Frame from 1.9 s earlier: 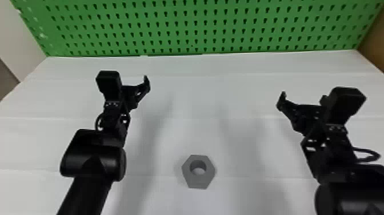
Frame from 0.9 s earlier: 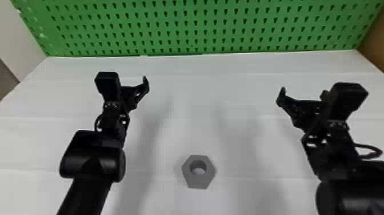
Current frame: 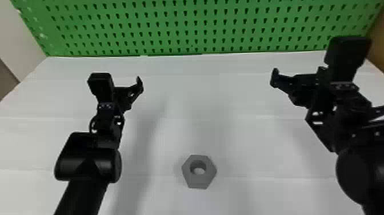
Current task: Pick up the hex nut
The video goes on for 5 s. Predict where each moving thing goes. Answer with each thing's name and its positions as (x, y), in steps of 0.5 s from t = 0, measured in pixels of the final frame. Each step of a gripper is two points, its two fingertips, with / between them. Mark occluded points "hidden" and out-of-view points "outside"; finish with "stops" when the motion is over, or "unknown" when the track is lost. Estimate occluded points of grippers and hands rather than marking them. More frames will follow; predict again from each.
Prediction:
robot's left gripper: (109, 78)/(140, 78) (109, 77)/(140, 76) (105, 72)/(137, 73) (102, 64)/(134, 65) (99, 48)/(132, 51) (107, 34)/(140, 40) (99, 23)/(134, 29) (97, 16)/(133, 22) (94, 11)/(130, 18) (92, 8)/(128, 15) (88, 4)/(126, 11)
robot's right gripper: (276, 73)/(317, 72) (268, 78)/(308, 74) (257, 89)/(294, 82) (233, 103)/(267, 94) (217, 117)/(248, 107) (212, 122)/(242, 113) (201, 130)/(229, 119) (191, 136)/(218, 124) (187, 145)/(212, 133) (187, 151)/(211, 139) (187, 156)/(211, 145)

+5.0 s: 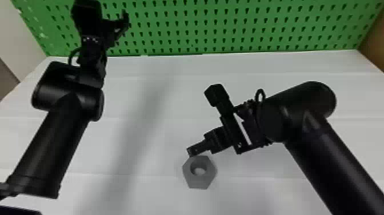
gray hex nut: (199, 172) (199, 172) (198, 171) (198, 169) (198, 167) (200, 162) (210, 144) (231, 116) (252, 95) (280, 85) (306, 87)
robot's left gripper: (88, 4)/(126, 11) (88, 2)/(125, 9) (85, 1)/(123, 8) (84, 1)/(122, 8) (85, 4)/(123, 10) (86, 7)/(123, 14) (90, 14)/(126, 20) (93, 22)/(128, 28) (98, 37)/(132, 41) (104, 52)/(137, 55) (109, 63)/(140, 64)
robot's right gripper: (187, 156)/(211, 145) (187, 163)/(211, 152) (190, 167)/(213, 158) (195, 170)/(209, 165) (201, 168)/(205, 166) (201, 165)/(206, 163) (211, 147)/(216, 145) (234, 118)/(239, 117) (257, 98)/(262, 98) (283, 85)/(288, 86) (317, 88)/(324, 89)

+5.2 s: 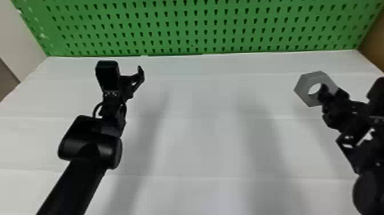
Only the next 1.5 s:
gray hex nut: (316, 88) (319, 94) (310, 97) (306, 94)
robot's left gripper: (110, 66)/(141, 67) (111, 72)/(142, 71) (116, 75)/(147, 74) (126, 73)/(157, 73)
robot's right gripper: (323, 90)/(331, 90) (330, 97)/(337, 98) (318, 98)/(326, 98) (315, 95)/(322, 95)

